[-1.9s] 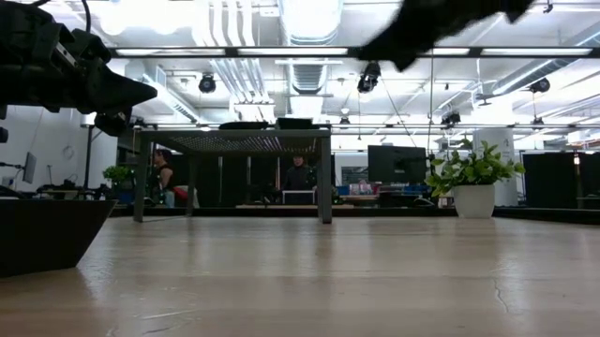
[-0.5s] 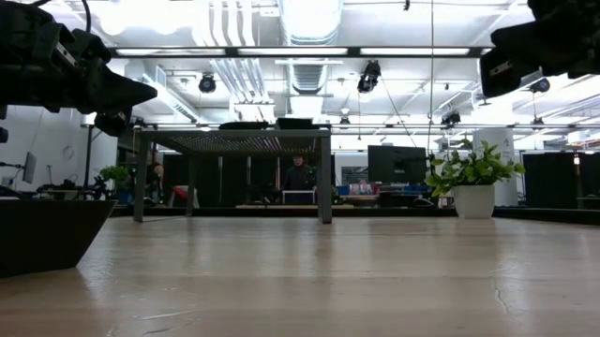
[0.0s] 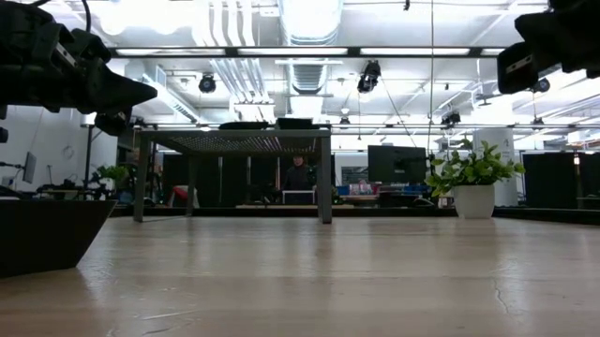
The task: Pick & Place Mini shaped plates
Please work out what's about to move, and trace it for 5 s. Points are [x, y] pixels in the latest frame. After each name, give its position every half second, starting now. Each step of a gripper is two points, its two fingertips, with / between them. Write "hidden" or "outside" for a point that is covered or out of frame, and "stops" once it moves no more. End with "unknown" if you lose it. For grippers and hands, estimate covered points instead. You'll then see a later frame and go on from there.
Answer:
robot's left gripper: [152, 94]/[152, 94] [156, 74]/[155, 74] [156, 54]/[156, 54] [159, 52]/[159, 52] [127, 30]/[127, 30] outside [91, 50]/[50, 9] outside outside outside outside

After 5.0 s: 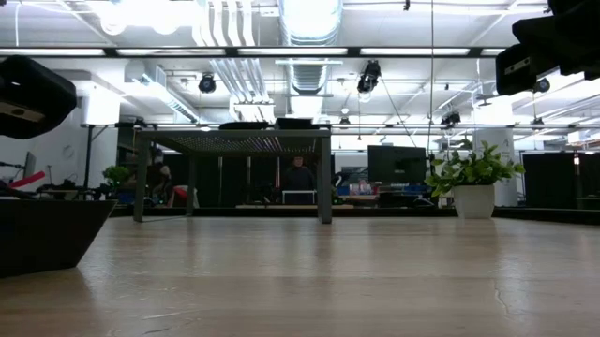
black square mini plate: [39, 236] [37, 236] [35, 235] [41, 234] [76, 205] [200, 102] [261, 69] [277, 73] [287, 85] [296, 98] [295, 112]
robot's left gripper: outside outside outside outside outside [192, 75]/[192, 75] [261, 47]/[261, 47] [275, 59]/[275, 59] [290, 59]/[290, 59] [291, 76]/[291, 76] [294, 84]/[294, 84]

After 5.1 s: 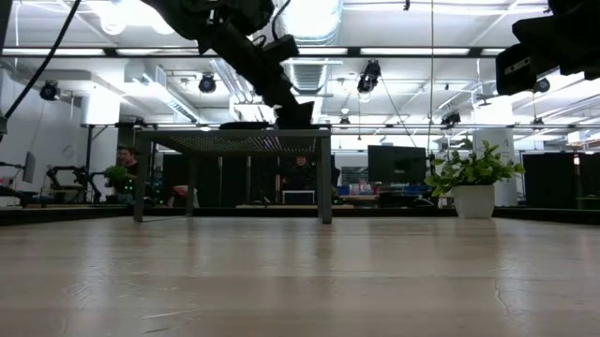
robot's left gripper: [291, 90]/[291, 90] [291, 89]/[291, 89] [290, 90]/[291, 91] [288, 88]/[291, 91] [263, 76]/[263, 76] [196, 61]/[189, 57] [59, 59]/[30, 46] outside outside outside outside

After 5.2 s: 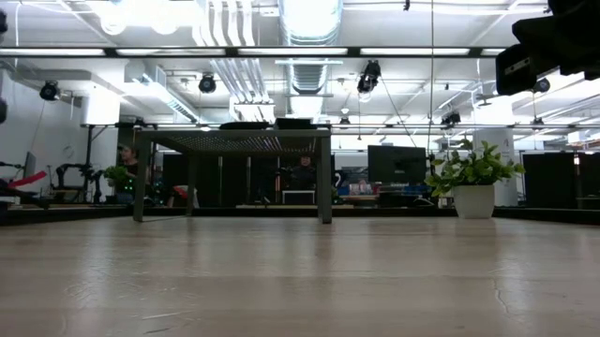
black square mini plate: hidden hidden [224, 60] [267, 66] [289, 84] [292, 105] [291, 109] [291, 110] [291, 110] [292, 122] [292, 122]
robot's left gripper: outside [112, 57]/[112, 57] [223, 32]/[223, 32] [275, 34]/[275, 34] [292, 63]/[292, 63] [291, 77]/[291, 77] [288, 80]/[288, 80] [288, 83]/[288, 83] [288, 83]/[288, 83] [285, 81]/[289, 83] [285, 76]/[285, 76]

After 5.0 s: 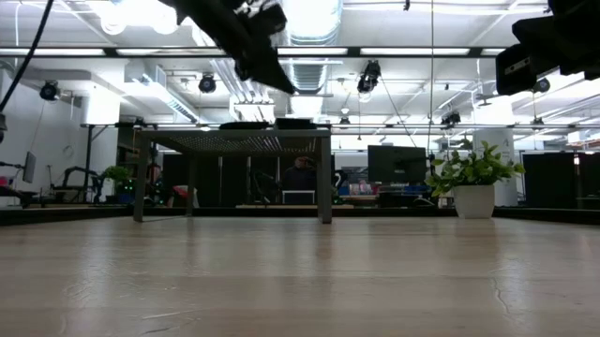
robot's left gripper: [285, 76]/[285, 76] [260, 27]/[260, 27] [181, 11]/[181, 11] [150, 16]/[150, 16] [136, 39]/[136, 39] [133, 60]/[133, 60] [133, 69]/[133, 69] stops

